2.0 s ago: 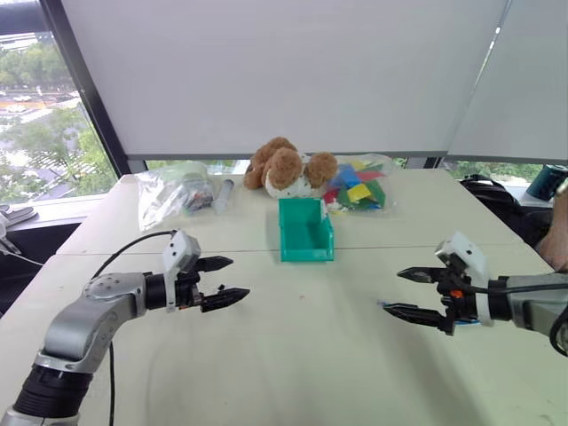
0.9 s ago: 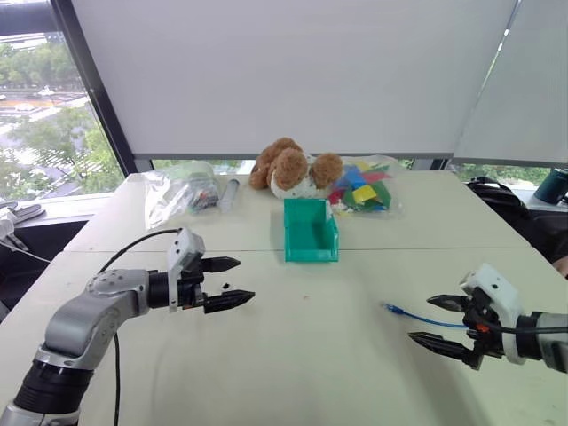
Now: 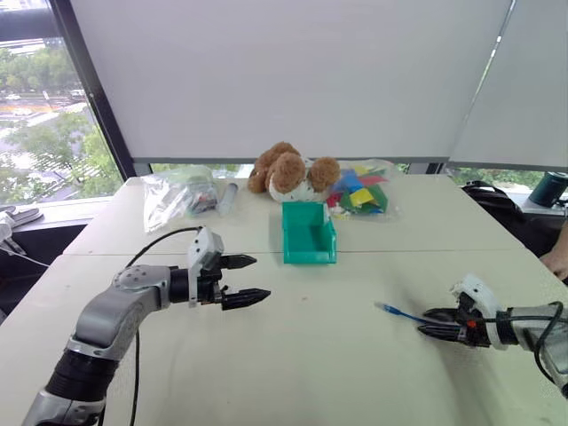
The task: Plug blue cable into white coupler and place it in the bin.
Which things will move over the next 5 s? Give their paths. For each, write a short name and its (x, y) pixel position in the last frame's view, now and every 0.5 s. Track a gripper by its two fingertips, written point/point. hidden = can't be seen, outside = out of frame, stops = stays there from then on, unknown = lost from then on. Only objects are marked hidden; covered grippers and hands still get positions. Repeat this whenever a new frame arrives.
blue network cable: (435, 323) (402, 343) (338, 345) (342, 348) (347, 353) (350, 351) (358, 334) (385, 263) (390, 246) (387, 242) (370, 230)
left gripper: (257, 260)/(272, 292) (258, 259)/(272, 291) (269, 275)/(279, 312) (278, 302)/(277, 343) (285, 318)/(275, 360) (286, 319)/(276, 357) (285, 319)/(283, 330) (298, 283)/(298, 288) (302, 278)/(301, 283) (302, 278)/(301, 284) (273, 267)/(277, 285)
right gripper: (422, 314)/(417, 328) (368, 327)/(368, 332) (307, 339)/(306, 344) (319, 326)/(315, 344) (334, 311)/(326, 346) (336, 308)/(326, 346) (327, 311)/(316, 351) (317, 300)/(301, 324) (305, 273)/(294, 279) (301, 268)/(299, 272) (299, 265)/(297, 269)

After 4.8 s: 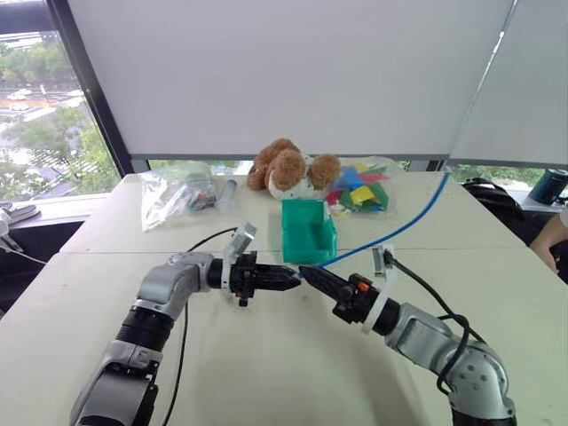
blue network cable: (385, 238) (348, 218) (324, 219) (316, 229) (308, 238) (298, 256) (296, 266) (288, 276) (290, 275) (294, 271) (300, 266)
white coupler: (223, 289) (223, 289) (223, 289) (249, 302) (275, 315) (296, 325) stops
left gripper: (300, 276)/(300, 283) (233, 255)/(243, 288) (211, 272)/(227, 298) (243, 289)/(254, 312) (275, 306)/(281, 325) (300, 321)/(304, 337) stops
right gripper: (300, 266)/(298, 270) (297, 263)/(296, 267) (288, 269)/(285, 272) (290, 277)/(287, 282) (293, 286)/(290, 291) (294, 299)/(292, 304) (295, 313)/(293, 319) (290, 316)/(289, 321) (293, 315)/(292, 321) (296, 314)/(294, 320) (300, 311)/(298, 316)

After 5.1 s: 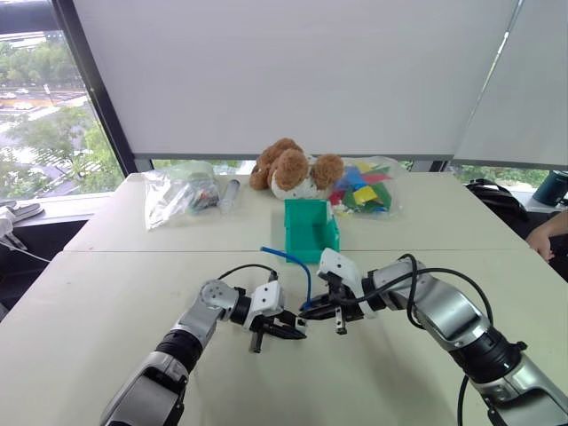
blue network cable: (301, 264) (296, 270) (294, 275) (290, 288) (286, 298) (282, 295) (285, 289) (285, 281) (284, 272) (286, 235) (292, 186)
white coupler: (301, 326) (300, 326) (300, 327) (299, 329) (297, 332) (295, 335) (296, 335) (298, 333) (301, 332) (298, 299) (301, 249)
left gripper: (304, 321)/(307, 337) (304, 321)/(307, 337) (303, 322)/(307, 338) (302, 323)/(305, 338) (300, 325)/(304, 339) (297, 328)/(301, 343) (298, 328)/(302, 343) (301, 326)/(304, 341) (303, 325)/(307, 340) (288, 301)/(294, 329) (265, 277)/(277, 309)
right gripper: (301, 310)/(299, 315) (298, 312)/(296, 318) (297, 314)/(295, 319) (296, 317)/(295, 323) (293, 320)/(293, 326) (290, 324)/(291, 329) (289, 319)/(290, 363) (293, 317)/(293, 345) (297, 314)/(296, 327) (297, 283)/(295, 288) (300, 233)/(299, 237)

